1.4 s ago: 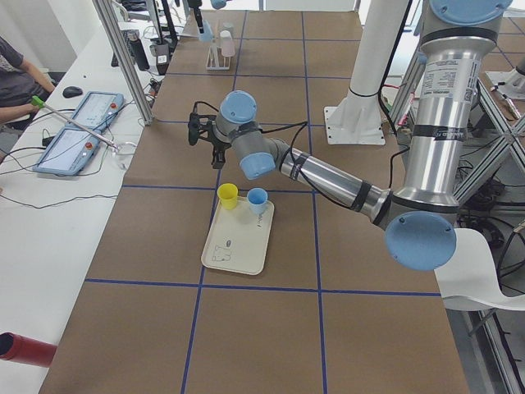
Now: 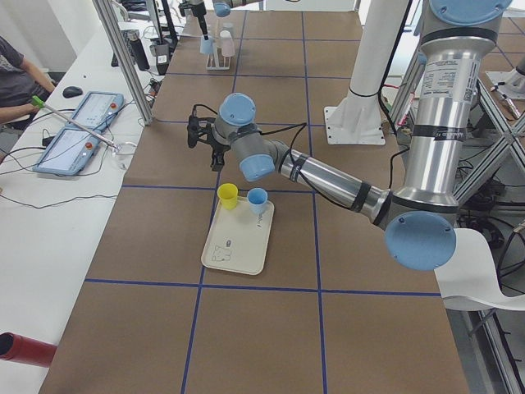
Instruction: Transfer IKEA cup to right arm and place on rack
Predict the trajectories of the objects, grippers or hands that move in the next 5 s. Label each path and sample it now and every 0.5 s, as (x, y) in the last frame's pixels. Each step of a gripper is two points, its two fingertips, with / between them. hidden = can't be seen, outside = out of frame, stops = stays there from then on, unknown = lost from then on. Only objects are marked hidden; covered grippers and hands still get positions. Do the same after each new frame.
light blue cup: (258, 200) (258, 200) (258, 200) (258, 200) (258, 200) (257, 194) (256, 185) (255, 177) (251, 143) hidden hidden
robot's left gripper: (213, 166)/(215, 141) (213, 185)/(216, 161) (231, 207)/(233, 185) (253, 212)/(255, 191) (258, 214)/(259, 195) (258, 213)/(259, 201) (256, 196)/(256, 195) (255, 184)/(255, 183) (253, 151)/(253, 151) (253, 114)/(253, 114) (267, 86)/(267, 85)
robot's right gripper: (209, 42)/(207, 34) (204, 33)/(202, 26) (217, 23)/(215, 18) (230, 21)/(228, 16) (233, 22)/(231, 17) (233, 23)/(231, 18) (233, 24)/(231, 19) (234, 25)/(232, 20) (235, 33)/(234, 29) (241, 44)/(241, 44) (252, 43)/(253, 51)

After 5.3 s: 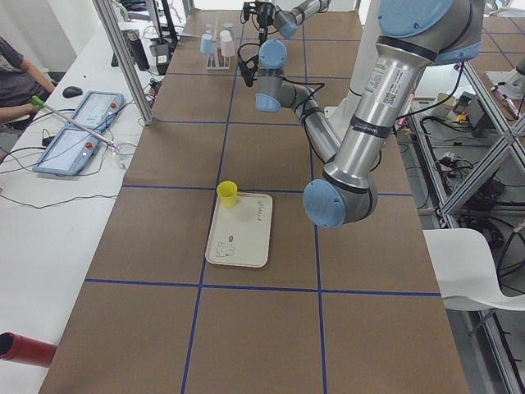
light blue cup: hidden hidden (270, 42) (278, 37) (279, 35) (281, 34) (283, 34) (283, 34) (283, 34) (279, 35) (266, 38)
robot's left gripper: (267, 73)/(266, 73) (266, 60)/(266, 60) (278, 49)/(278, 49) (283, 43)/(283, 43) (284, 42)/(284, 41) (288, 42)/(288, 41) (289, 41)/(289, 41) (290, 41)/(289, 40) (290, 41)/(289, 40) (294, 47)/(284, 33) (280, 65)/(268, 45)
robot's right gripper: (261, 41)/(261, 53) (273, 30)/(272, 49) (276, 23)/(275, 44) (281, 22)/(281, 44) (284, 20)/(283, 43) (283, 20)/(283, 43) (283, 21)/(283, 43) (283, 23)/(283, 41) (283, 23)/(283, 40) (283, 22)/(283, 40) (277, 22)/(276, 39)

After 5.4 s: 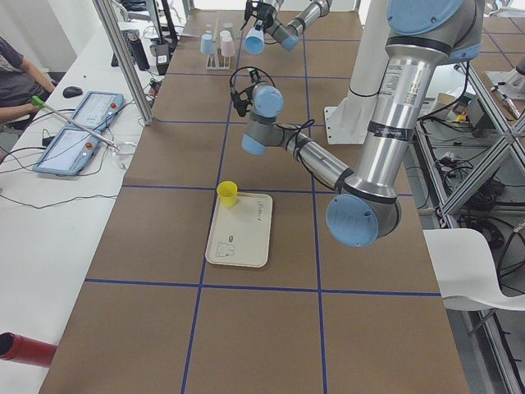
light blue cup: (254, 41) (236, 32) (218, 22) (208, 10) (203, 12) (199, 16) (201, 20) (203, 24) (205, 27) (208, 30) (208, 32)
robot's left gripper: (262, 99)/(253, 76) (240, 120)/(235, 96) (227, 137)/(224, 113) (217, 152)/(216, 129) stops
robot's right gripper: (257, 32)/(255, 45) (238, 34)/(235, 41) (222, 20)/(219, 22) (212, 10)/(209, 7) (202, 11)/(199, 6) (202, 17)/(199, 13) (204, 22)/(201, 17) (206, 24)/(203, 19) (209, 27)/(206, 22) (212, 30)/(208, 25) (213, 33)/(209, 28)

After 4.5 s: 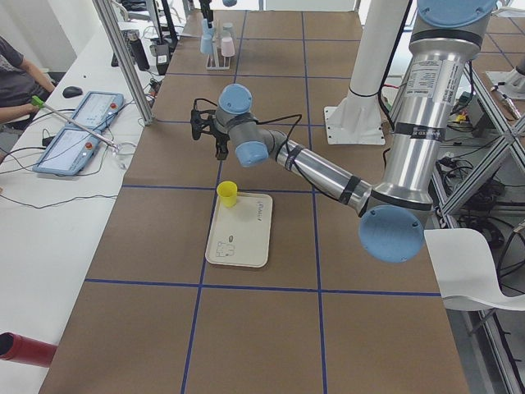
yellow cup: (227, 194) (227, 194) (227, 194) (227, 194) (227, 194) (227, 194) (227, 194) (227, 194) (227, 194) (227, 193) (229, 181)
robot's left gripper: (218, 156)/(217, 132) (218, 156)/(217, 132) (218, 158)/(218, 135) (220, 182)/(222, 159) (223, 203)/(226, 181) (227, 209)/(232, 188) (233, 210)/(237, 190) (227, 208)/(232, 188) (223, 209)/(228, 190) (227, 210)/(231, 194) (230, 206)/(232, 197)

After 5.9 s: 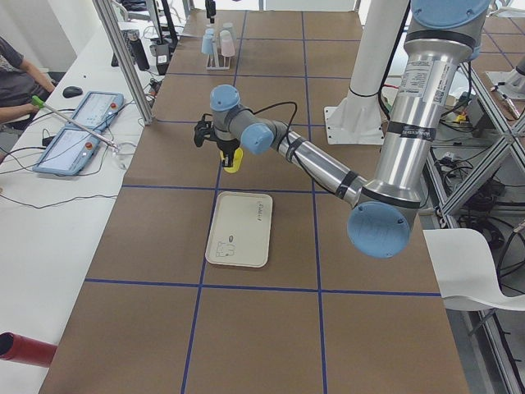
yellow cup: (232, 159) hidden hidden hidden hidden (262, 51) (266, 46) (270, 38) (272, 34) stops
robot's left gripper: (231, 164)/(231, 164) (239, 130)/(239, 130) (252, 106)/(252, 105) (258, 87)/(257, 86) (261, 75)/(261, 74) (265, 63)/(265, 62) (271, 51)/(270, 51) (277, 46)/(276, 46) stops
robot's right gripper: (214, 25)/(211, 21) (218, 33)/(218, 30) (226, 41)/(228, 42) (237, 41)/(240, 51) (246, 30)/(249, 47) (252, 24)/(255, 44) (258, 21)/(260, 43) (266, 19)/(266, 42) (270, 20)/(270, 43) stops

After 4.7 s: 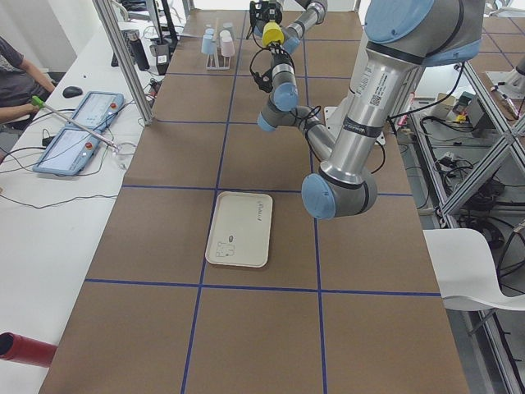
yellow cup: (272, 34) (273, 34) (274, 34) (270, 34) (262, 36) (254, 38) (239, 23) (223, 9) (212, 2) (209, 5) (205, 8)
robot's left gripper: (279, 44)/(278, 43) (280, 43)/(279, 42) (280, 42)/(280, 42) (282, 45)/(274, 36) (271, 67)/(259, 49) (257, 96)/(249, 73) (237, 124)/(233, 100) (226, 146)/(225, 121) (204, 168)/(206, 143) (191, 195)/(197, 170) (192, 206)/(200, 181)
robot's right gripper: (271, 21)/(271, 44) (271, 21)/(271, 43) (271, 23)/(271, 42) (271, 23)/(271, 40) (270, 21)/(269, 38) (254, 28)/(253, 42) (232, 21)/(231, 28) outside/(217, 1) outside (211, 6)/(210, 2) (207, 10)/(205, 6)

